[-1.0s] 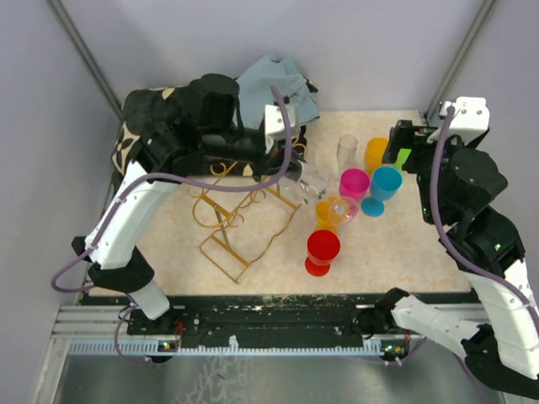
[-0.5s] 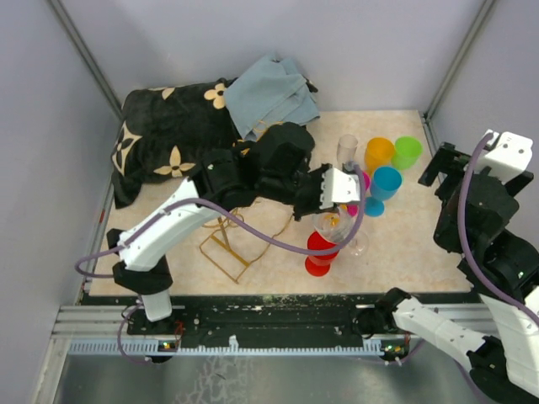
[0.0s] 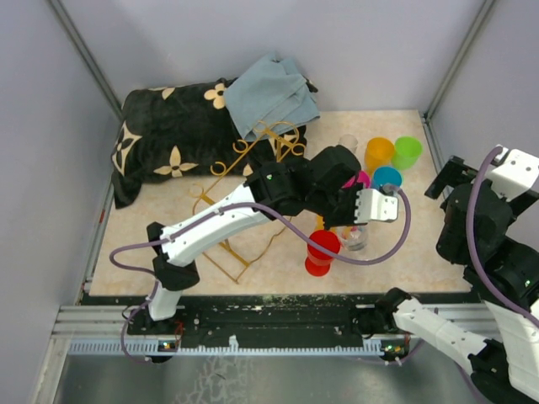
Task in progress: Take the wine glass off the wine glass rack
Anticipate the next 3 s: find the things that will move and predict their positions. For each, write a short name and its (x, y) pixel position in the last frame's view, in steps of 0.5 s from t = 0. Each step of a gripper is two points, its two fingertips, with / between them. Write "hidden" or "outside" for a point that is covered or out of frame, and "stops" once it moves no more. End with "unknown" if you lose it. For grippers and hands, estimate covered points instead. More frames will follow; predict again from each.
clear wine glass: (354, 236) (365, 245) (363, 250) stops
robot's left gripper: (358, 222)/(358, 222) (370, 228)/(370, 228) (369, 238)/(369, 238) (362, 243)/(362, 243) (366, 230)/(360, 251) (378, 212)/(372, 240) (355, 132)/(362, 168)
robot's right gripper: (450, 172)/(495, 192) (443, 176)/(488, 195) (453, 179)/(498, 200) (452, 181)/(498, 201) (447, 183)/(492, 202) (446, 180)/(491, 200) (438, 167)/(481, 189)

